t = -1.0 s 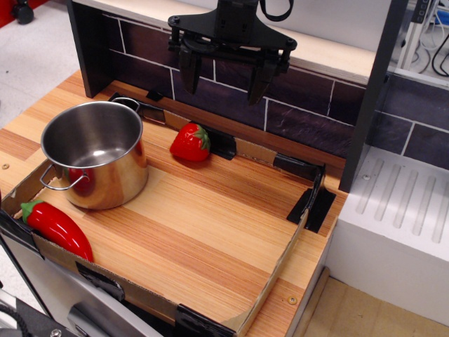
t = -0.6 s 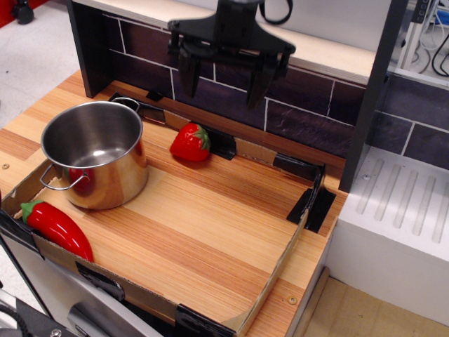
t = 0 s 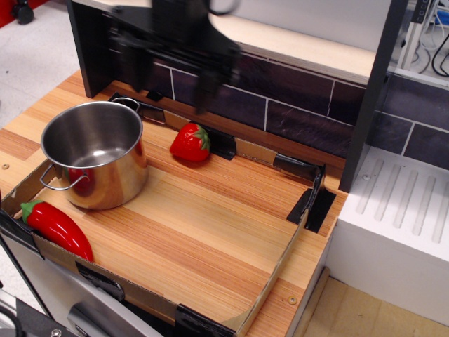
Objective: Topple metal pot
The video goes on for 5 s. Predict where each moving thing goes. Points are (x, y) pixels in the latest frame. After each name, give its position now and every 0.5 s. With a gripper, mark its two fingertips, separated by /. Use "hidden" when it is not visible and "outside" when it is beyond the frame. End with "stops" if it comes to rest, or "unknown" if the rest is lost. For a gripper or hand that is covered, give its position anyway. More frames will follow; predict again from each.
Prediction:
metal pot: (95, 154) (95, 154) (95, 154) (95, 154) (95, 154) (109, 155) (129, 160) (156, 168) (180, 166) (200, 173) (218, 177)
black robot gripper: (138, 91)/(200, 112) (66, 80)/(114, 92) (21, 86)/(67, 95) (24, 110)/(67, 119) (38, 136)/(72, 143) (56, 132)/(74, 137) (82, 132)/(90, 136) (120, 140)/(127, 143) (156, 144)/(163, 148) (171, 157)/(187, 165) (161, 164)/(202, 183)

